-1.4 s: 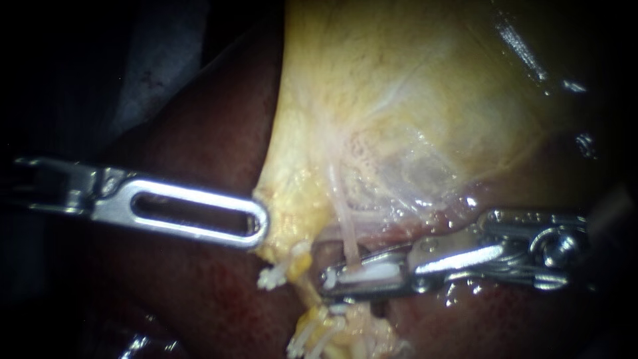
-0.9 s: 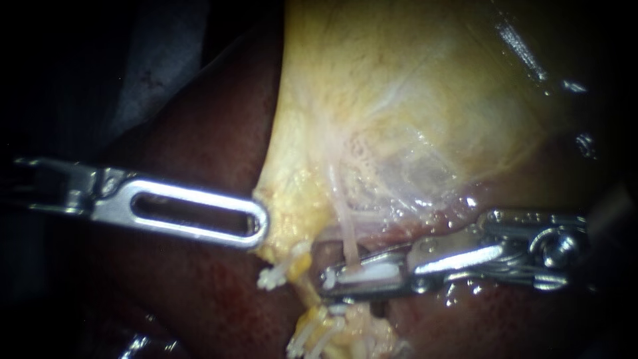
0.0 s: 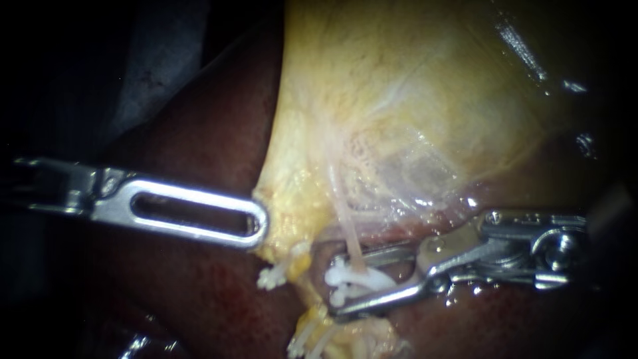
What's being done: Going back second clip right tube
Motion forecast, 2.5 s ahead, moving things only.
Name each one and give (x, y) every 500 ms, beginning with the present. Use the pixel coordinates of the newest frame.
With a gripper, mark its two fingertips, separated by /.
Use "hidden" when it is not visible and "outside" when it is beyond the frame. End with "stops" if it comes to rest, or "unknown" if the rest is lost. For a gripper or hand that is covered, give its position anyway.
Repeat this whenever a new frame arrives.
left gripper: (267, 224)/(262, 219) (267, 224)/(262, 219) (267, 224)/(262, 219) (267, 224)/(262, 219) (269, 221)/(264, 217) (286, 228)/(280, 224)
right gripper: (331, 314)/(332, 260) (327, 313)/(325, 256) (343, 307)/(338, 245) (389, 291)/(379, 223) (422, 258)/(410, 184) (433, 242)/(421, 166)

